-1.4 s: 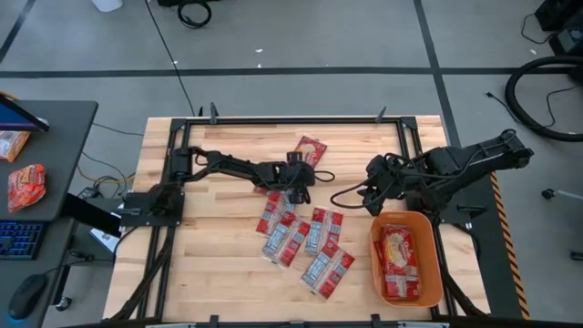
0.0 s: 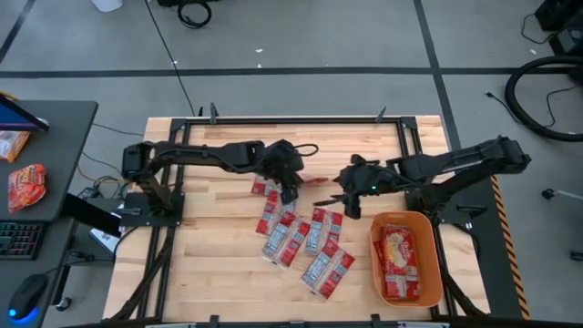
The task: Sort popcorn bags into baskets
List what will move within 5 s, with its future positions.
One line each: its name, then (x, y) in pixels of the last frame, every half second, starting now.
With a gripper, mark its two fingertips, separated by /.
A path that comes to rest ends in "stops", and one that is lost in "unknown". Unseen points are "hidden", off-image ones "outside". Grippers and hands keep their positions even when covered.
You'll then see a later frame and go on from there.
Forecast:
red popcorn bag: (308, 181) (314, 190) (320, 199) (332, 209) (364, 223) (397, 237) (398, 243) (400, 249) stops
robot's left gripper: (303, 182)/(303, 183) (308, 193)/(308, 193) (311, 189)/(312, 191) (300, 158)/(302, 165) (298, 155)/(301, 162) (299, 156)/(301, 163) (299, 155)/(301, 163) (290, 165)/(292, 173) (285, 169)/(286, 178) (276, 188)/(277, 196) (269, 209)/(271, 215)
robot's right gripper: (331, 196)/(333, 181) (313, 199)/(314, 188) (316, 204)/(316, 203) (334, 210)/(334, 208) (373, 222)/(373, 220) (397, 233)/(397, 232) (406, 240)/(408, 240) (417, 246)/(425, 243) (382, 226)/(385, 223) (359, 222)/(361, 218) (334, 213)/(336, 206)

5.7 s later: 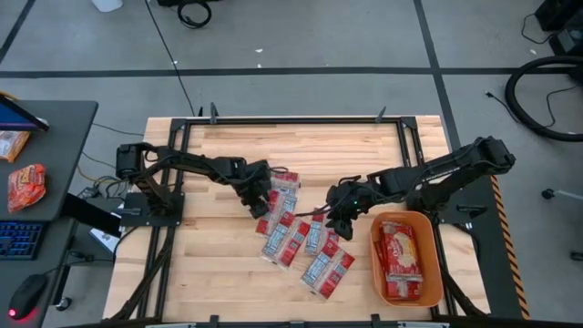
red popcorn bag: (276, 214) (277, 214) (278, 214) (282, 215) (283, 215) (286, 214) (287, 213) (299, 212) (310, 211) (339, 226) (373, 246)
robot's left gripper: (261, 210)/(264, 215) (262, 203)/(269, 207) (273, 200)/(280, 204) (278, 208)/(282, 210) (276, 220)/(281, 224) (266, 225)/(271, 231) (267, 226)/(272, 231) (270, 207)/(276, 212) (282, 185)/(287, 191) (283, 175)/(287, 180) (282, 175)/(286, 180)
robot's right gripper: (326, 227)/(327, 219) (322, 221)/(324, 213) (318, 217)/(320, 209) (312, 217)/(313, 209) (303, 210)/(306, 202) (299, 209)/(302, 202) (299, 208)/(299, 206) (301, 197)/(301, 196) (317, 199)/(317, 199) (376, 244)/(376, 244) (419, 248)/(419, 248)

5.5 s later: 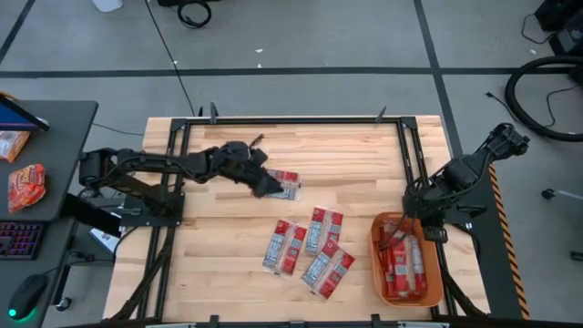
red popcorn bag: (276, 183) (276, 183) (276, 183) (276, 183) (275, 184) (277, 186) (284, 196) (292, 206) (301, 214) (305, 215) (306, 214)
robot's left gripper: (281, 184)/(285, 190) (261, 182)/(269, 189) (256, 175)/(263, 182) (260, 165)/(265, 174) (261, 165)/(263, 174) (260, 174)/(260, 180) (258, 179)/(258, 179) (269, 202)/(269, 202) (280, 218)/(280, 218) (287, 220)/(287, 220) (293, 218)/(293, 218)
robot's right gripper: (425, 234)/(425, 229) (382, 239)/(381, 234) (340, 220)/(340, 216) (326, 220)/(327, 216) (318, 226)/(320, 223) (317, 227)/(318, 223) (316, 221)/(318, 217) (312, 198)/(315, 190) (314, 200)/(315, 186) (313, 206)/(311, 194) (311, 199)/(307, 189)

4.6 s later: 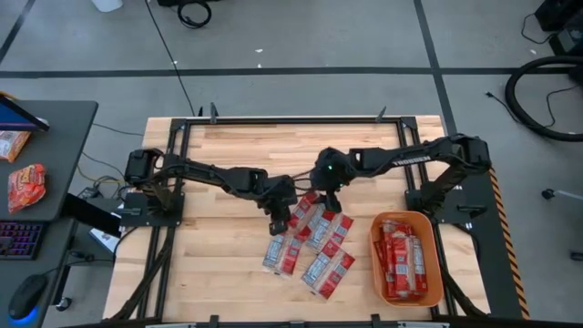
red popcorn bag: (305, 215) (306, 214) (307, 213) (308, 213) (310, 214) (312, 212) (340, 221) (387, 237) (394, 251) stops
robot's left gripper: (289, 220)/(289, 220) (294, 218)/(294, 218) (292, 216)/(292, 216) (292, 219)/(292, 219) (292, 219)/(292, 219) (291, 214)/(291, 218) (279, 202)/(280, 211) (287, 198)/(287, 206) (285, 203)/(285, 214) (283, 207)/(283, 218) (276, 207)/(276, 217)
robot's right gripper: (311, 203)/(309, 192) (312, 197)/(308, 187) (323, 184)/(318, 173) (315, 193)/(310, 184) (314, 201)/(309, 194) (317, 202)/(316, 201) (338, 210)/(338, 209) (403, 229)/(402, 228) (404, 236)/(399, 230) (394, 244)/(391, 237) (386, 252)/(391, 247)

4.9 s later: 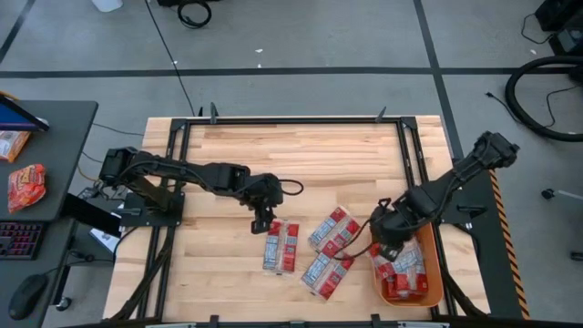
red popcorn bag: (395, 254) (396, 252) (395, 252) (403, 260) (408, 265) stops
robot's left gripper: (276, 207)/(276, 217) (276, 207)/(276, 217) (276, 207)/(276, 218) (277, 206)/(276, 217) (276, 219)/(274, 230) (278, 230)/(280, 239) (274, 241)/(277, 250) (273, 241)/(278, 249) (260, 248)/(264, 255) (265, 249)/(270, 253) (272, 244)/(280, 246)
robot's right gripper: (392, 250)/(396, 244) (380, 244)/(385, 239) (376, 242)/(381, 236) (405, 276)/(405, 268) (402, 265)/(403, 258) (378, 258)/(378, 253) (347, 232)/(345, 227) (338, 234)/(335, 227) (333, 238)/(331, 231) (313, 244)/(310, 238) (307, 250)/(304, 243)

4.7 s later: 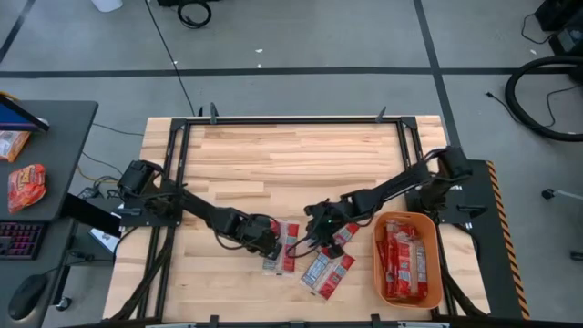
red popcorn bag: (281, 247) (288, 246) (291, 246) (299, 244) (309, 232) (321, 213) (326, 199) (327, 199) (326, 198) (324, 195) (334, 203)
robot's left gripper: (266, 248)/(272, 250) (278, 243)/(287, 245) (282, 245)/(287, 247) (288, 245)/(289, 245) (296, 234)/(296, 234) (310, 212)/(310, 212) (314, 192)/(314, 193) (314, 195)/(314, 195) (314, 192)/(314, 192) (313, 190)/(314, 191) (311, 189)/(313, 196)
robot's right gripper: (309, 248)/(306, 242) (305, 249)/(302, 243) (305, 249)/(302, 242) (313, 241)/(311, 235) (327, 223)/(324, 214) (341, 194)/(343, 182) (335, 190)/(337, 180) (336, 173)/(339, 169) (328, 184)/(331, 179) (323, 189)/(325, 185) (329, 191)/(330, 189)

